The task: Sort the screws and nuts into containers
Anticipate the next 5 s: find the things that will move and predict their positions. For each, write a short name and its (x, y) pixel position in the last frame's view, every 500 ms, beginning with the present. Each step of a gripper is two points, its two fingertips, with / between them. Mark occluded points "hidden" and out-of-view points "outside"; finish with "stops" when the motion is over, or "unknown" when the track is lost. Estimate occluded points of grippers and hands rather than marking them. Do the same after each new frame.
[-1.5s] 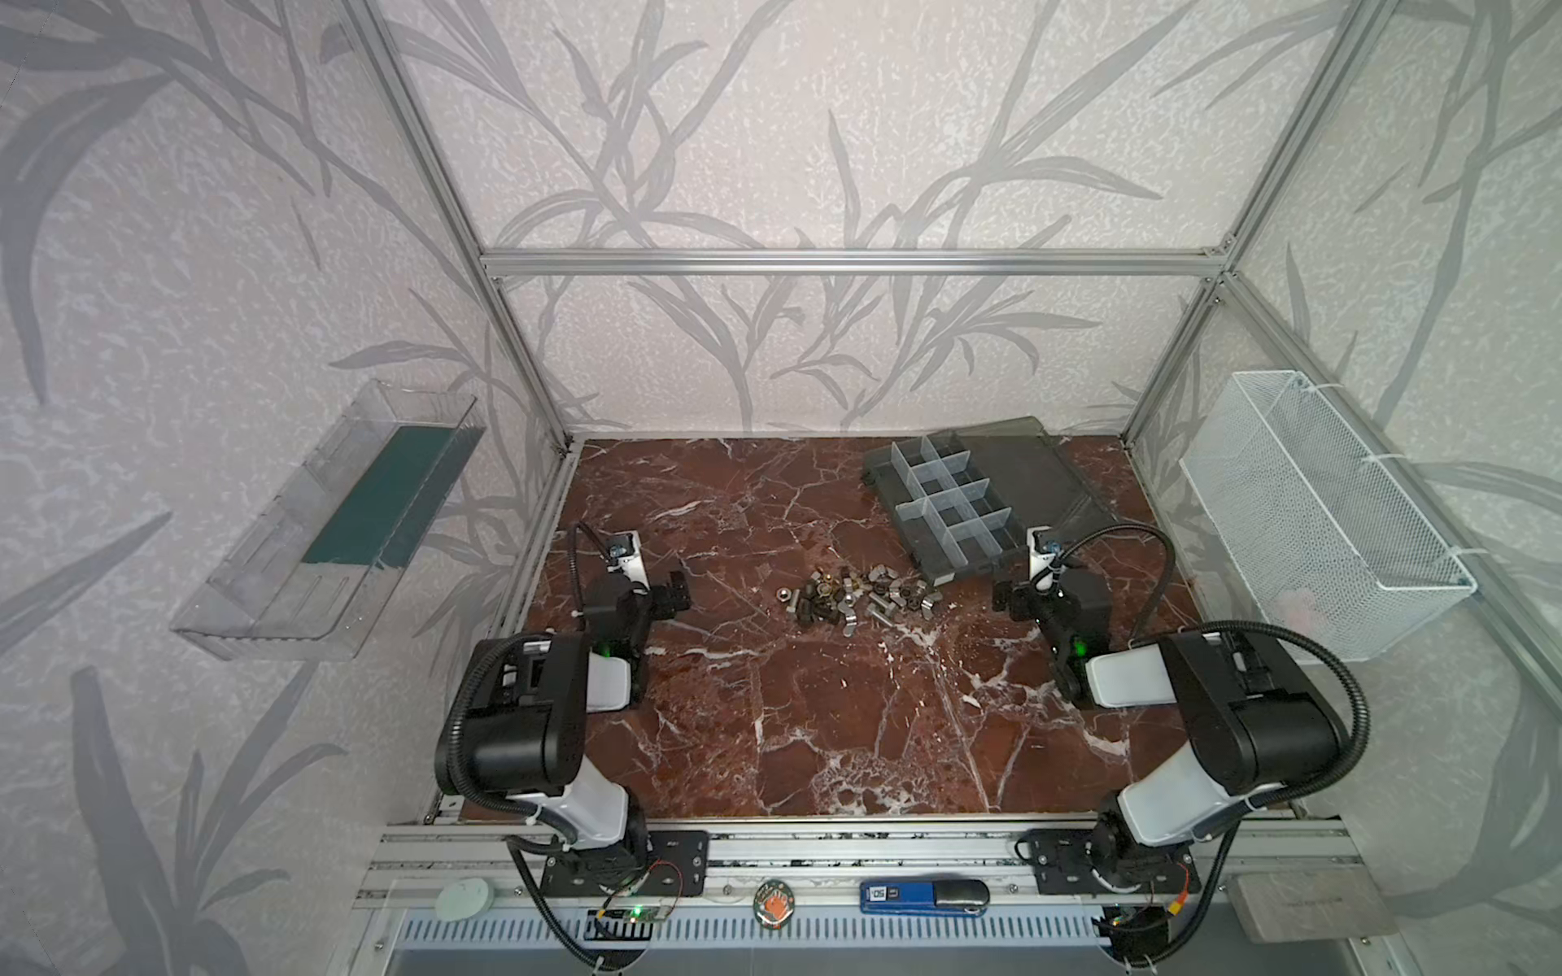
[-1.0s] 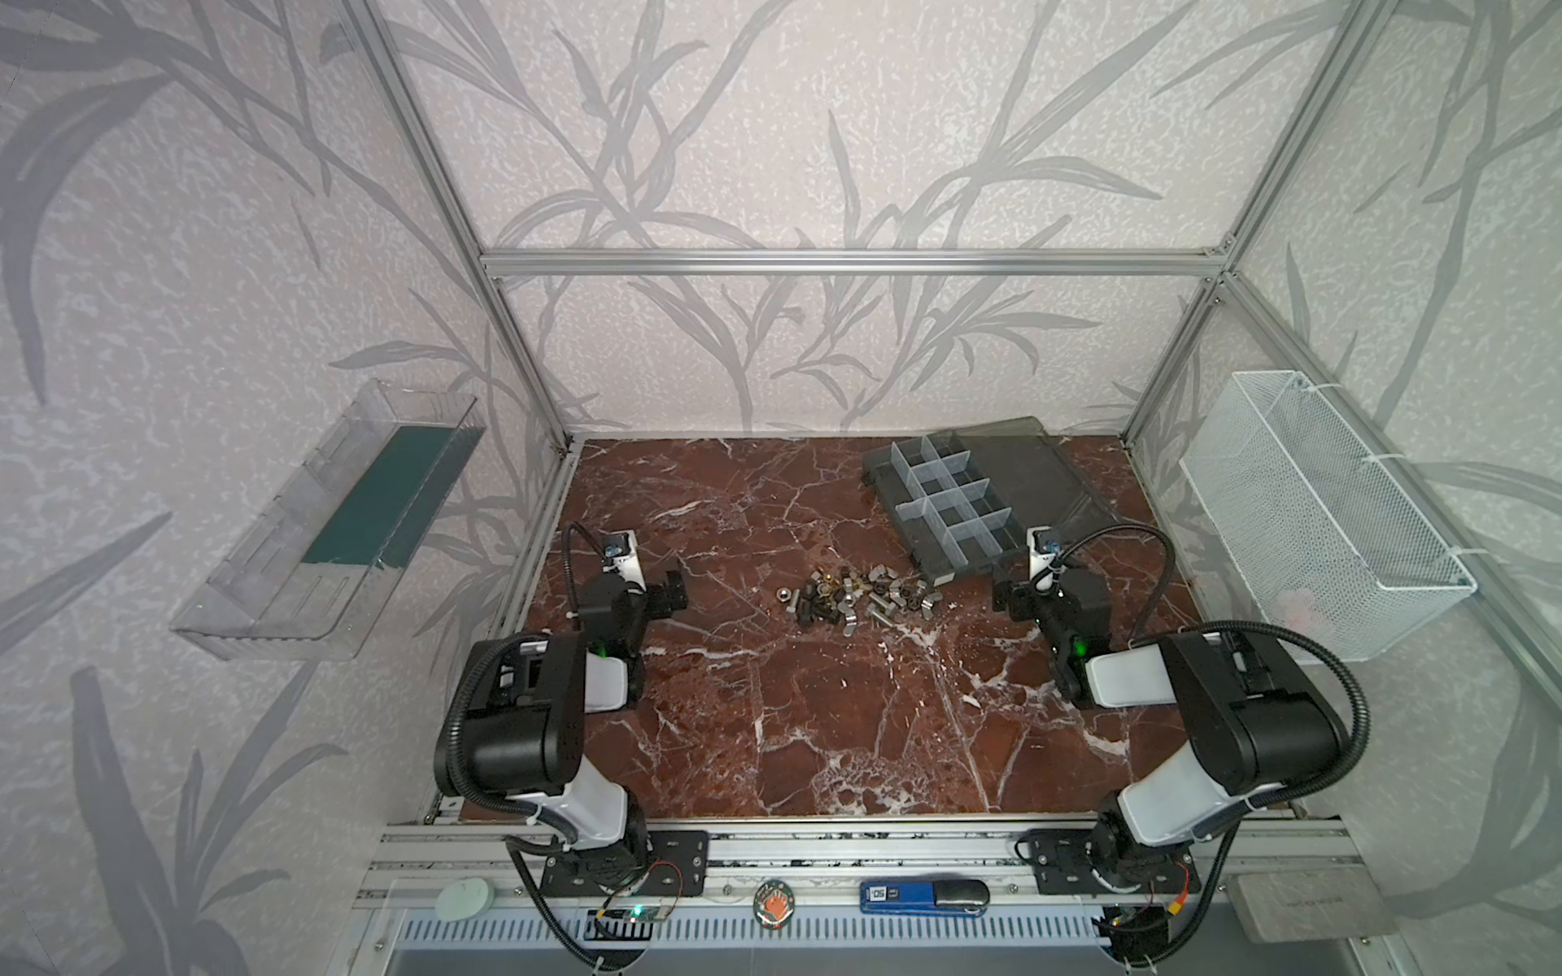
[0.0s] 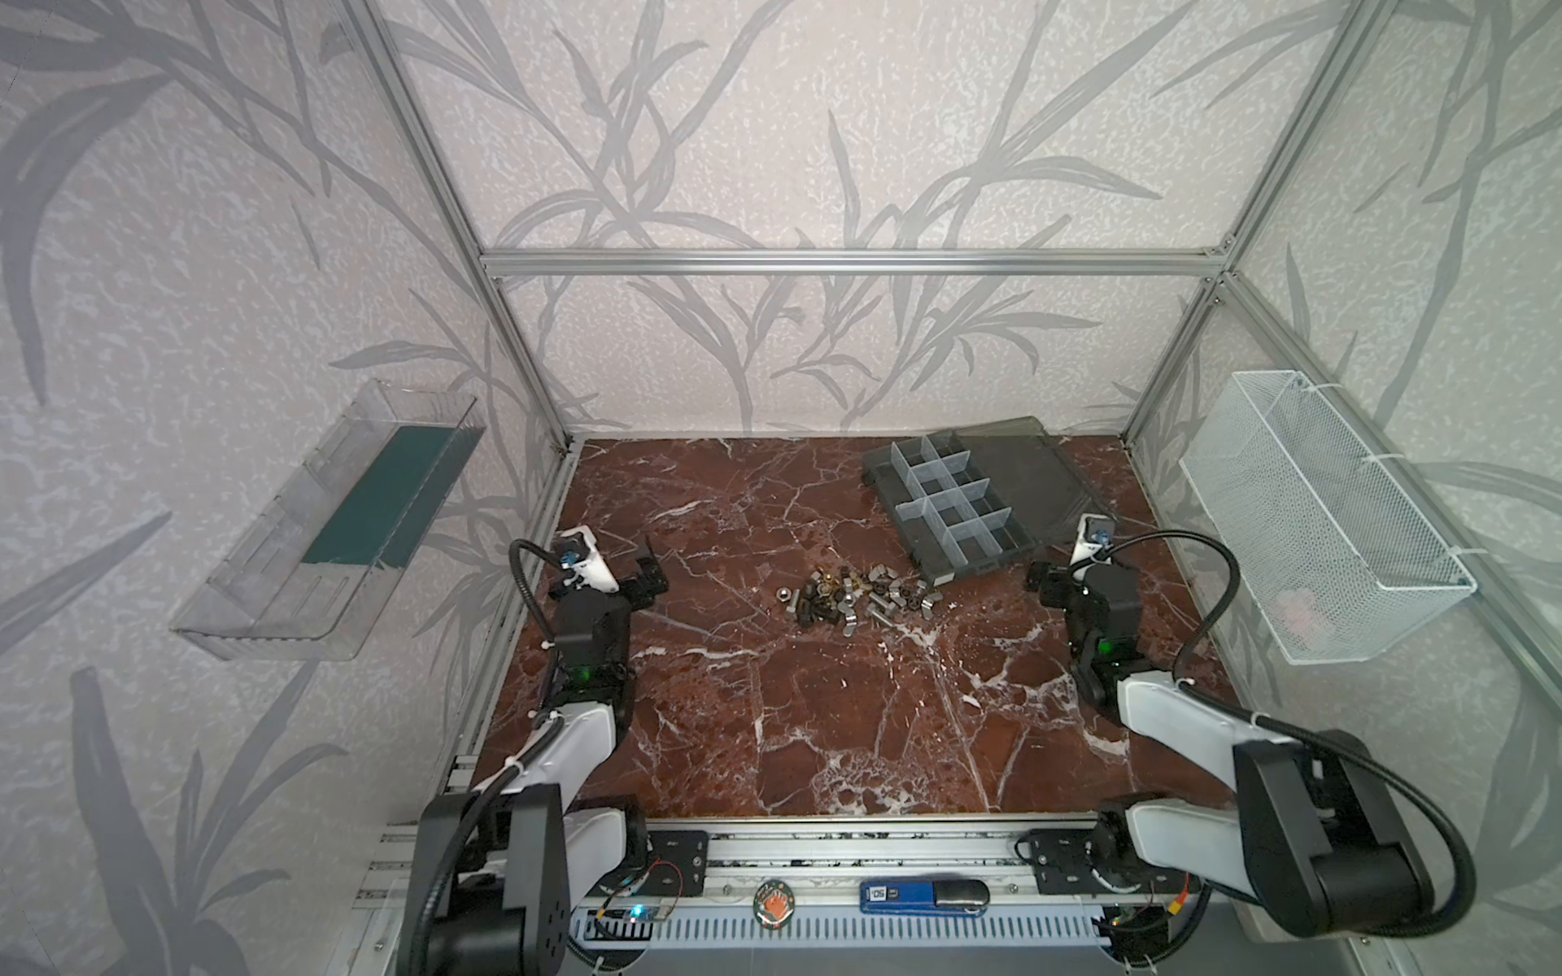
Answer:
grey compartment box with open lid: (984, 495) (984, 495) (984, 495) (988, 499) (1011, 514) (1033, 530) (1037, 540) (1023, 543) (1023, 547) (1031, 552) (1037, 557)
robot's left gripper: (582, 557)/(644, 538) (706, 495)/(761, 486) (761, 548)/(812, 542) (762, 556)/(814, 550) (773, 567)/(827, 564) (787, 569)/(842, 571) (789, 571)/(844, 574) (787, 567)/(842, 570) (774, 566)/(831, 567) (770, 581)/(828, 581) (773, 586)/(831, 586)
robot's right gripper: (1042, 545)/(1107, 555) (987, 522)/(1049, 526) (898, 550)/(941, 538) (894, 553)/(918, 545) (918, 557)/(924, 555) (954, 579)/(960, 578) (956, 604)/(962, 603) (933, 612)/(939, 611) (903, 609)/(910, 608) (928, 611)/(934, 611) (929, 622)/(953, 621)

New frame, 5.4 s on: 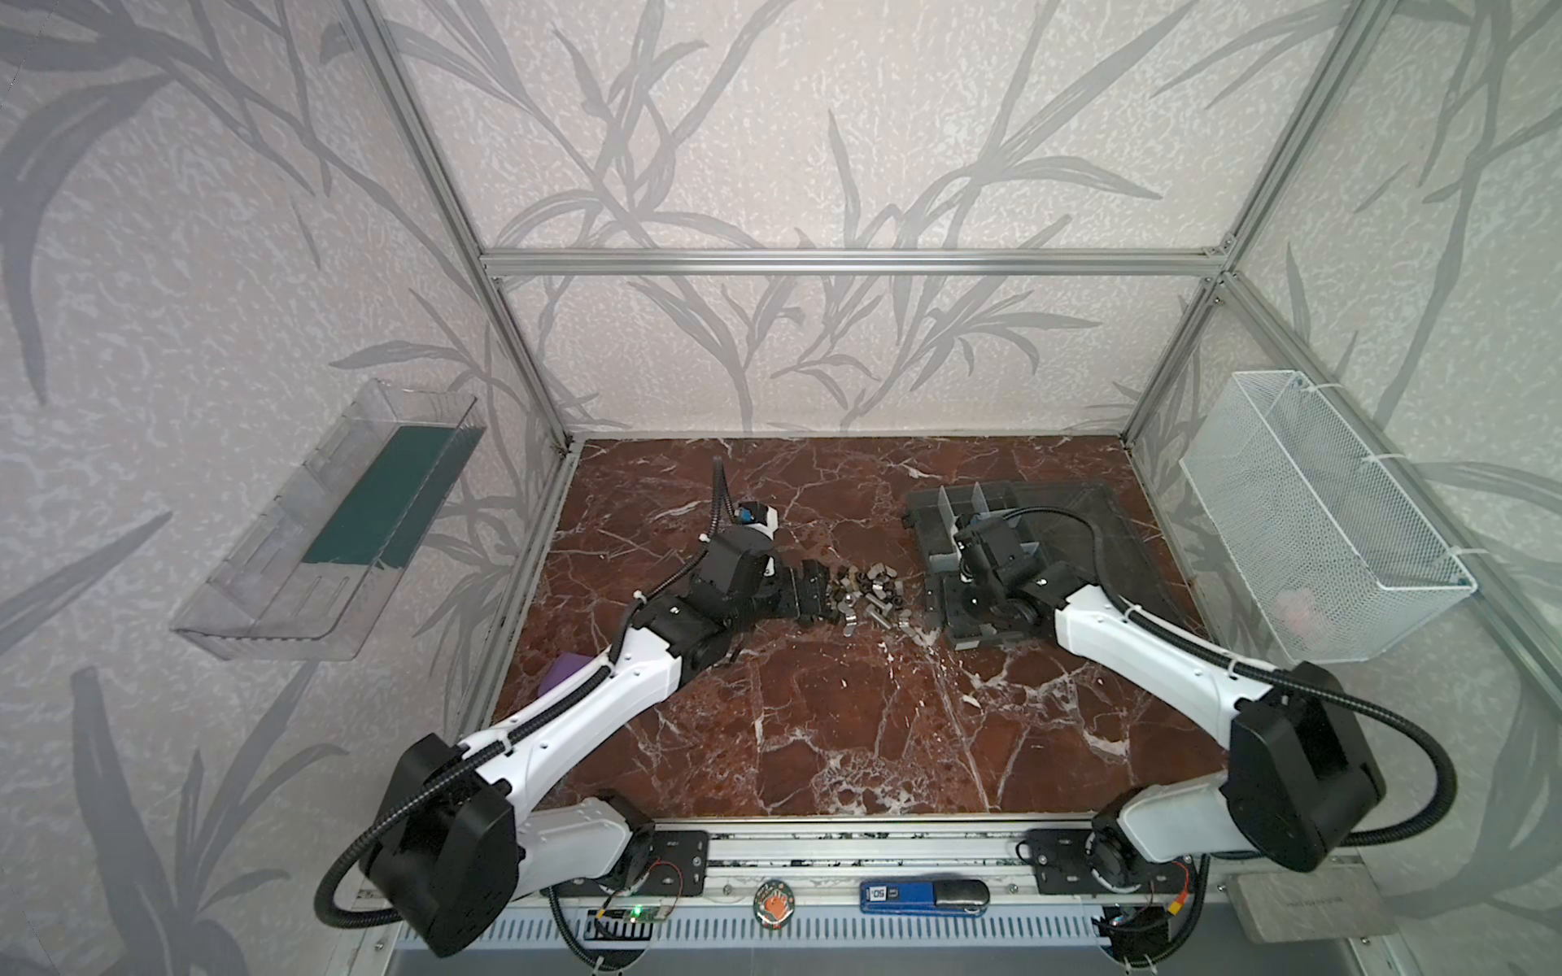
robot's left gripper: (769, 578)/(826, 573) (749, 607)/(801, 587) (754, 622)/(794, 589) (754, 620)/(793, 587) (753, 621)/(793, 588) (753, 624)/(793, 592) (755, 619)/(796, 588) (763, 609)/(809, 583) (788, 605)/(838, 587) stops
robot's right gripper: (925, 600)/(984, 597) (892, 581)/(947, 570) (878, 648)/(905, 634) (873, 639)/(897, 626) (873, 628)/(887, 620) (882, 631)/(890, 627) (887, 628)/(895, 624) (898, 607)/(906, 603) (968, 572)/(977, 570) (931, 530)/(940, 529) (935, 537)/(943, 536)

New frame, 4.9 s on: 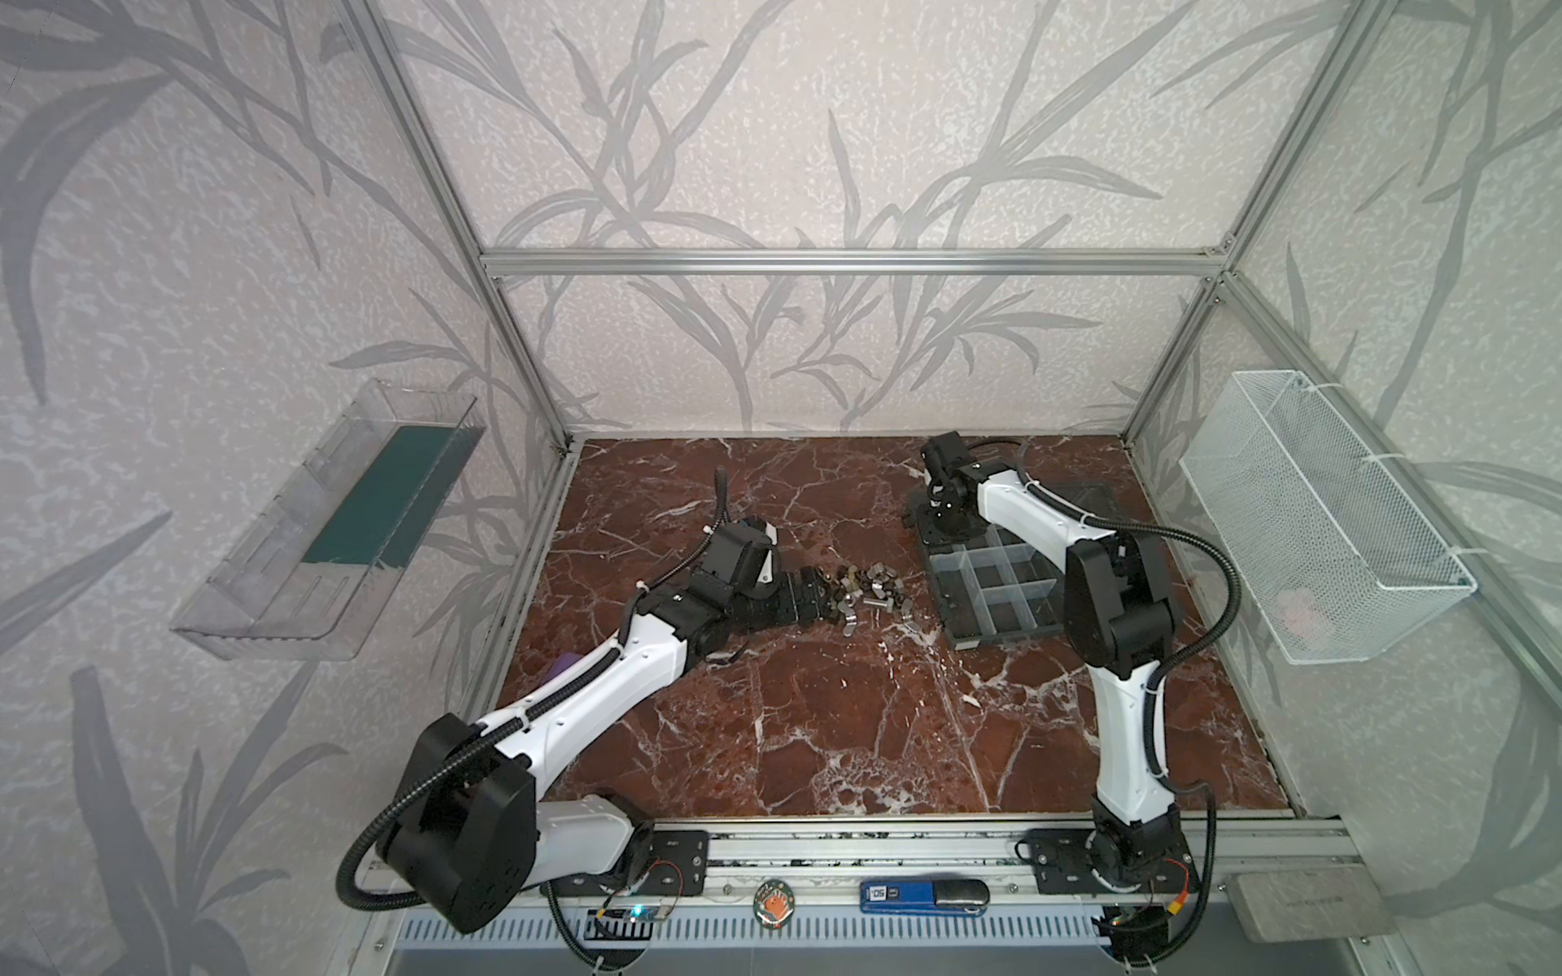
robot's left gripper: (776, 606)/(830, 592) (775, 596)/(830, 583) (762, 599)/(820, 587) (754, 590)/(809, 572) (775, 599)/(816, 569) stops
robot's right gripper: (934, 538)/(942, 537) (934, 528)/(945, 527) (929, 516)/(948, 514) (882, 548)/(921, 536) (878, 610)/(911, 593) (870, 618)/(896, 602) (873, 614)/(889, 603) (877, 617)/(890, 609) (885, 544)/(899, 538) (938, 520)/(952, 518) (936, 532)/(951, 529)

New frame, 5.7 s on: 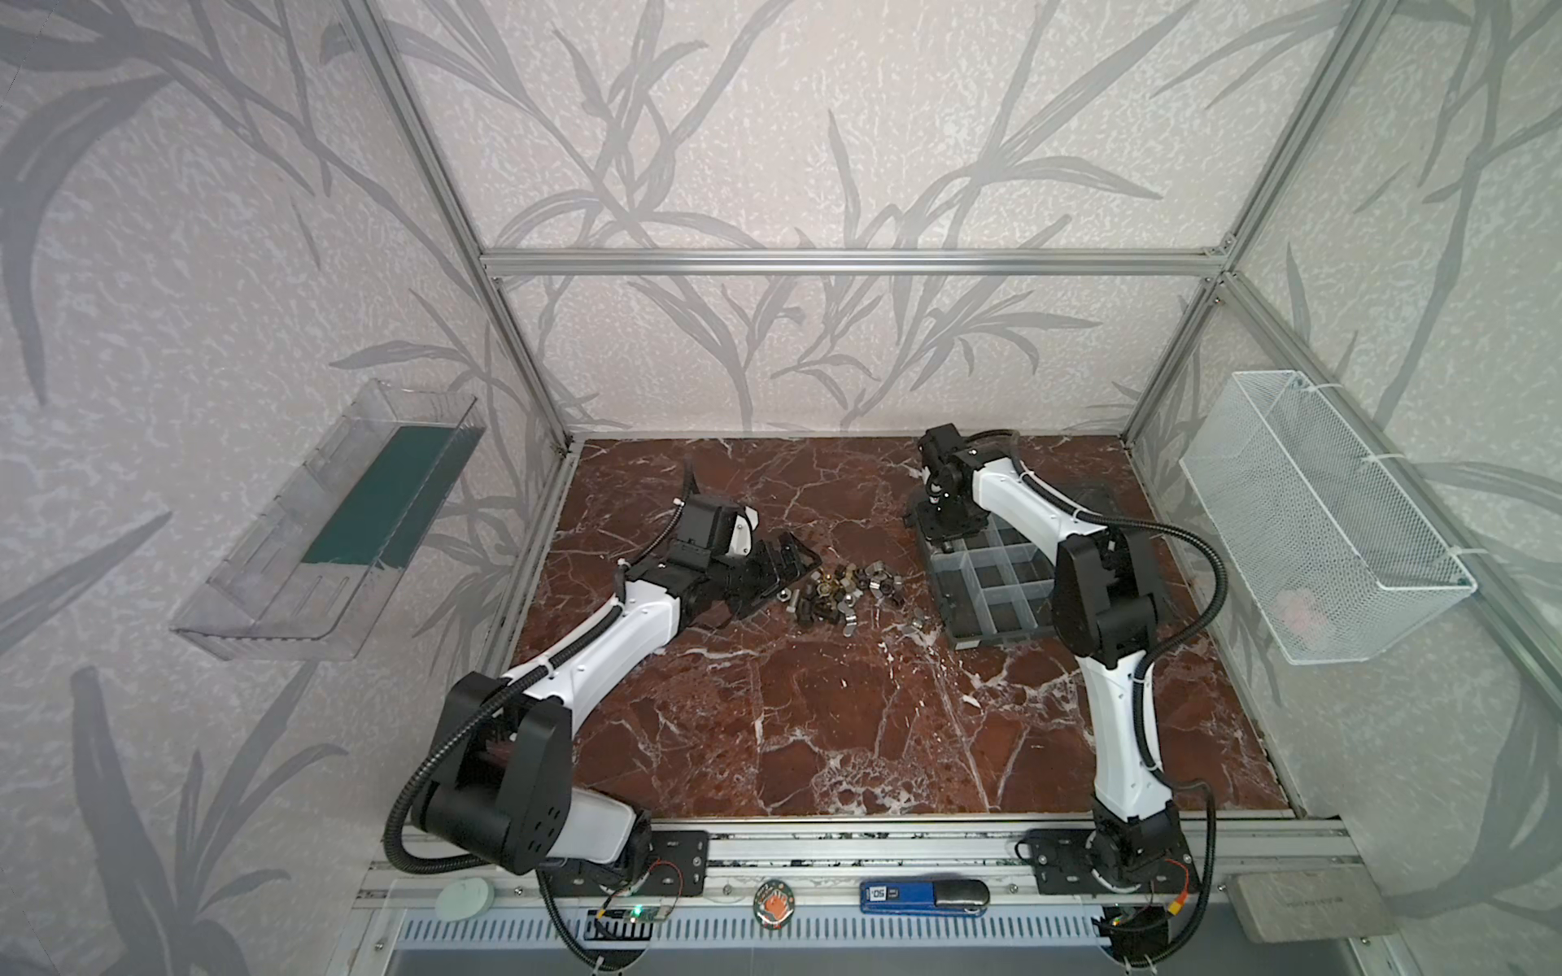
robot's left gripper: (777, 591)/(818, 561) (777, 587)/(819, 557) (755, 592)/(791, 555) (742, 612)/(770, 569) (741, 608)/(769, 565) (743, 610)/(770, 567) (755, 601)/(786, 562) (785, 596)/(821, 563) stops
robot's right gripper: (933, 539)/(953, 535) (927, 525)/(950, 521) (842, 565)/(865, 555) (797, 588)/(818, 577) (799, 587)/(815, 578) (806, 588)/(813, 584) (829, 569)/(837, 564) (938, 559)/(947, 557) (957, 585)/(966, 583) (956, 595)/(965, 593) (956, 606)/(978, 601)

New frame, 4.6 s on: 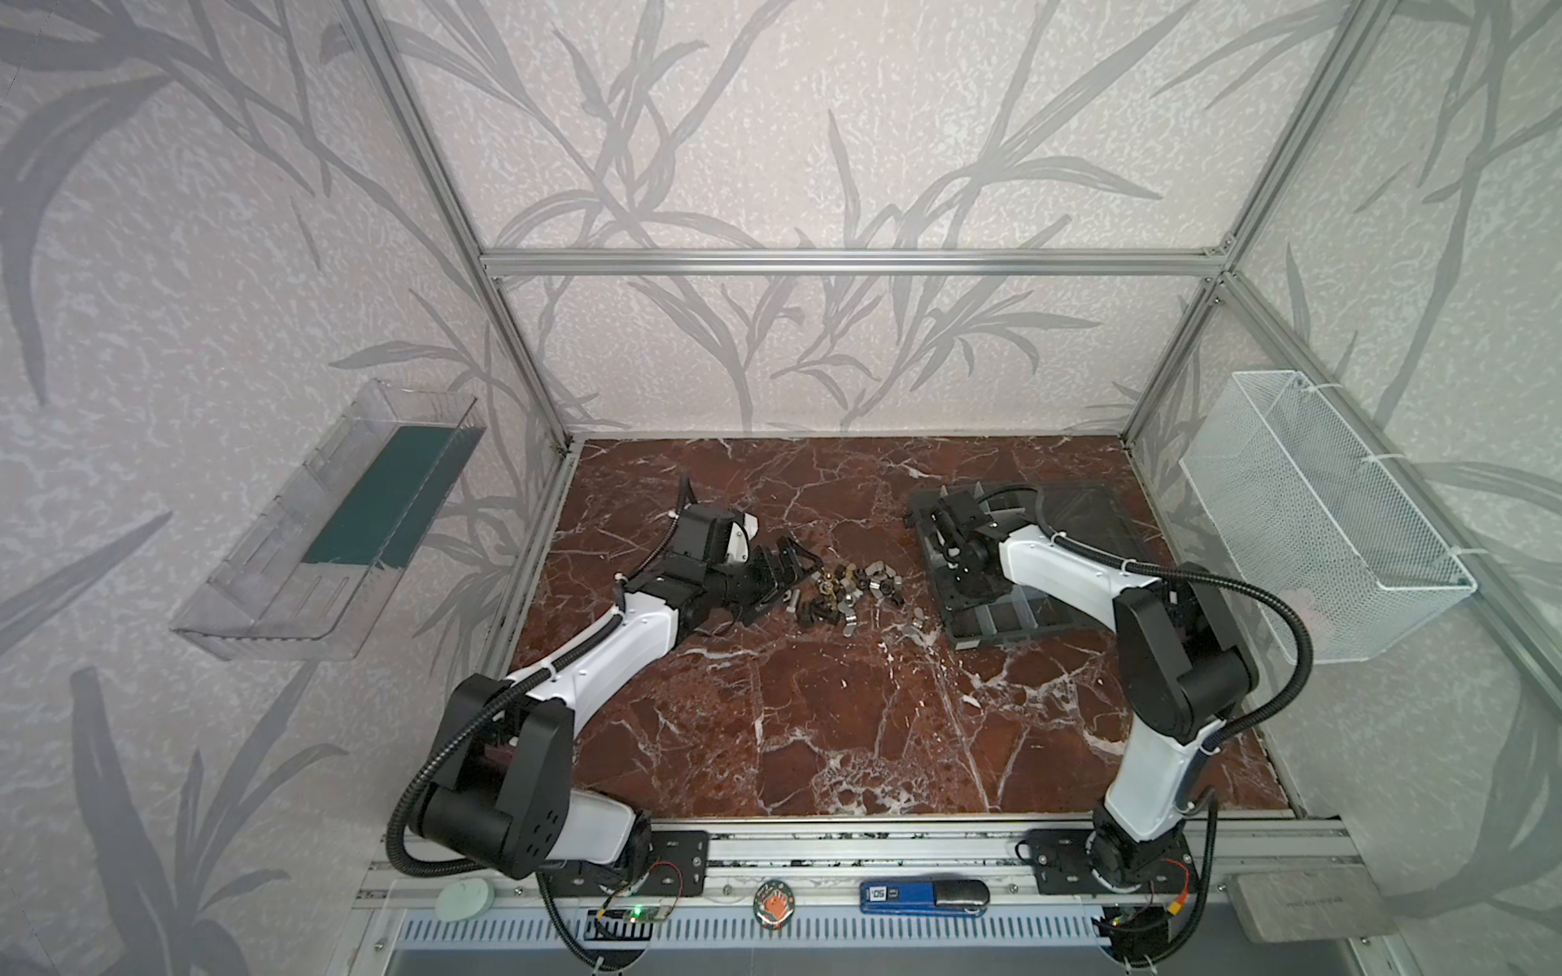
robot's left gripper: (785, 597)/(822, 564) (785, 597)/(822, 564) (783, 600)/(821, 567) (734, 630)/(765, 585) (736, 623)/(763, 577) (737, 623)/(763, 577) (743, 616)/(771, 573) (772, 605)/(806, 568) stops
robot's right gripper: (958, 599)/(969, 597) (955, 598)/(977, 593) (938, 579)/(962, 573) (820, 607)/(845, 595) (793, 629)/(818, 616) (794, 625)/(807, 618) (816, 615)/(829, 607) (934, 583)/(950, 578) (967, 607)/(983, 604) (962, 619)/(977, 615) (952, 609)/(972, 604)

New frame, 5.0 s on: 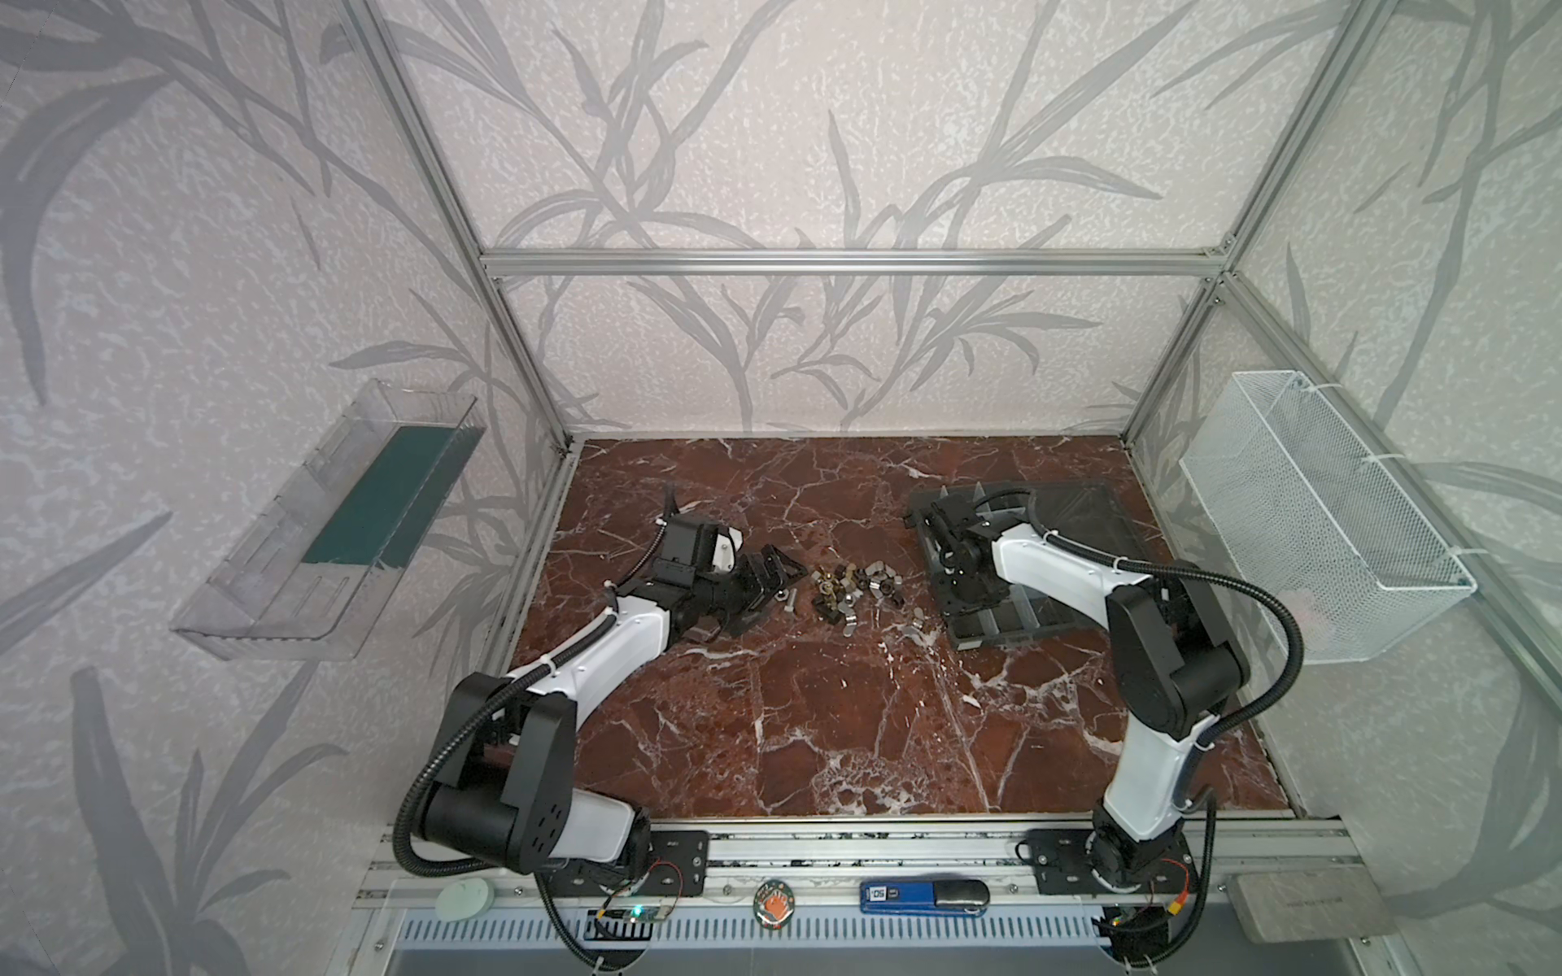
black bolt: (830, 612) (830, 612) hidden hidden hidden hidden hidden hidden hidden hidden (962, 612)
robot's left gripper: (771, 610)/(806, 573) (772, 604)/(807, 567) (765, 604)/(800, 566) (743, 617)/(773, 575) (740, 617)/(770, 574) (741, 615)/(770, 572) (765, 612)/(798, 573) (818, 603)/(857, 572) (835, 599)/(879, 574) (830, 605)/(875, 581) (783, 590)/(835, 569)
robot's right gripper: (952, 609)/(972, 604) (942, 592)/(971, 584) (854, 612)/(882, 599) (815, 622)/(840, 610) (821, 627)/(840, 616) (825, 624)/(838, 616) (857, 586)/(872, 579) (956, 589)/(972, 586) (959, 600)/(974, 597) (955, 611)/(979, 605) (912, 578)/(946, 570)

